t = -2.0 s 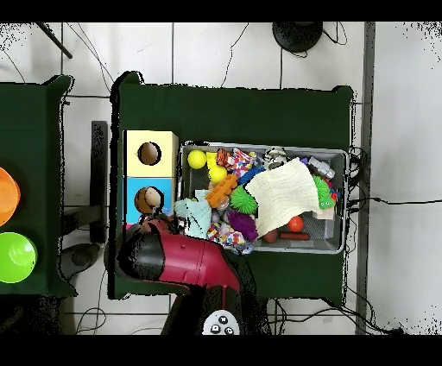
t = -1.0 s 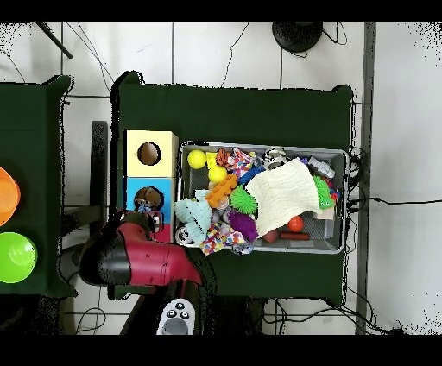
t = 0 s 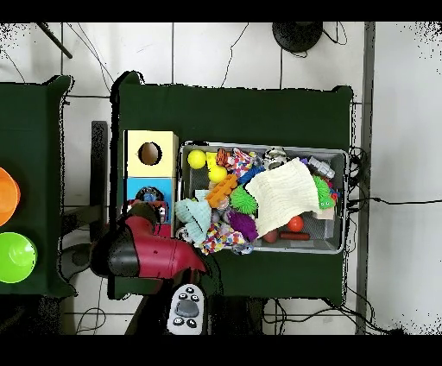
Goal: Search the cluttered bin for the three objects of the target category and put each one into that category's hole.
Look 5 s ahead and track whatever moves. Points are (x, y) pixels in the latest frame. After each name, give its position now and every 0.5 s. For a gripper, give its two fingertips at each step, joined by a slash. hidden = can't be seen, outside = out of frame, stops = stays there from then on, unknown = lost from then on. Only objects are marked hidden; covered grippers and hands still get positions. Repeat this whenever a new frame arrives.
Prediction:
small clear bottle with blue label: (150, 200) (150, 200) (150, 205) (152, 215) stops
gripper: (152, 192)/(161, 192) (148, 192)/(162, 192) (148, 198)/(162, 198) (140, 223)/(155, 224) (142, 223)/(157, 223) (152, 216)/(167, 217) (180, 209)/(195, 211) (185, 220)/(199, 221) (183, 236)/(198, 237) (184, 250)/(198, 251) (180, 252)/(193, 253)

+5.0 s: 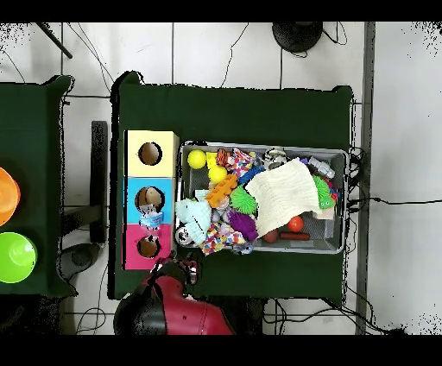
gripper: (181, 251)/(195, 252) (171, 259)/(184, 259) (164, 260)/(177, 261) (163, 260)/(177, 261) (163, 260)/(176, 262) (163, 260)/(176, 262) (163, 260)/(176, 262) (160, 258)/(173, 260) (160, 258)/(174, 260) (160, 257)/(173, 259) (155, 253)/(169, 255)

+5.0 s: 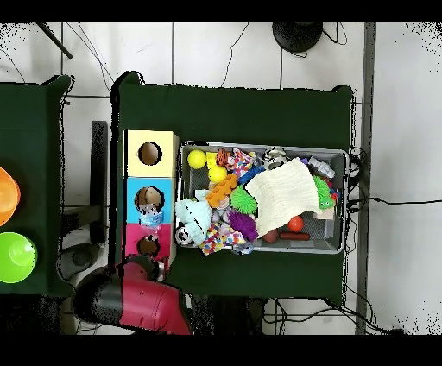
small clear bottle with blue label: (151, 218) (150, 211) (153, 199) stops
gripper: (153, 249)/(166, 250) (143, 229)/(157, 230) (139, 221)/(153, 222) (156, 212)/(170, 214) (198, 206)/(213, 209) (220, 195)/(235, 199) (223, 192)/(238, 195) (227, 188)/(242, 189) (237, 176)/(253, 177) (234, 175)/(249, 175) (218, 181)/(233, 180)

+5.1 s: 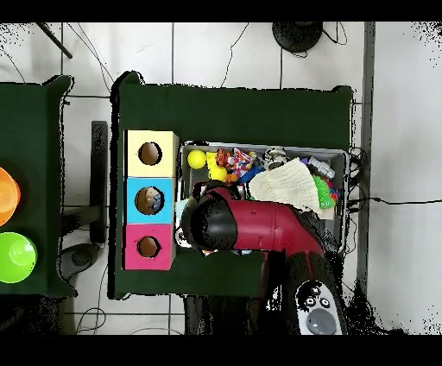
gripper: (218, 181)/(233, 180) (214, 183)/(229, 183) (212, 184)/(226, 184) (199, 194)/(213, 192) (194, 202)/(208, 200) (193, 207)/(207, 206) (193, 208)/(207, 206) (194, 209)/(208, 207) stops

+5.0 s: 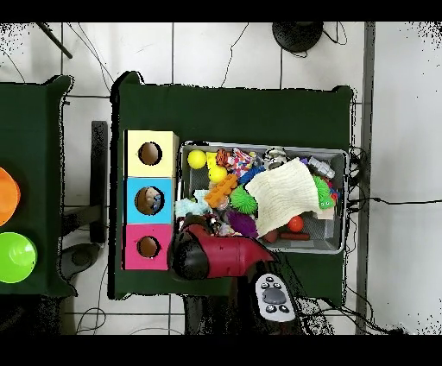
gripper: (195, 211)/(208, 209) (197, 212)/(211, 211) (212, 218)/(227, 217) (225, 190)/(240, 190) (226, 166)/(241, 166) (231, 152)/(246, 152) (241, 152)/(255, 152) (244, 156)/(257, 155) (237, 161)/(249, 160) (242, 155)/(254, 154) (256, 146)/(269, 145)

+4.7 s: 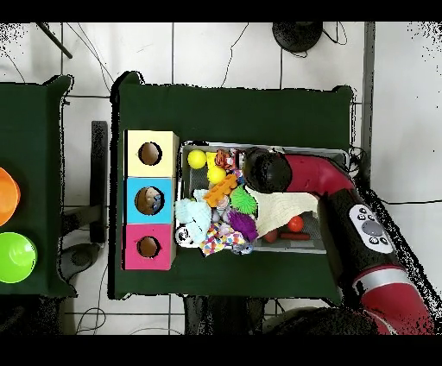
black and white patterned toy: (275, 157) hidden hidden (276, 157) (276, 157) (276, 157) (277, 157) (279, 157) (285, 158) (288, 158) hidden
gripper: (243, 154)/(255, 153) (256, 145)/(269, 145) (259, 144)/(272, 144) (256, 149)/(269, 148) (251, 156)/(264, 155) (250, 161)/(263, 160) (249, 165)/(261, 163) (252, 163)/(264, 162) (260, 162)/(272, 161) (264, 158)/(277, 157) (263, 153)/(276, 152)

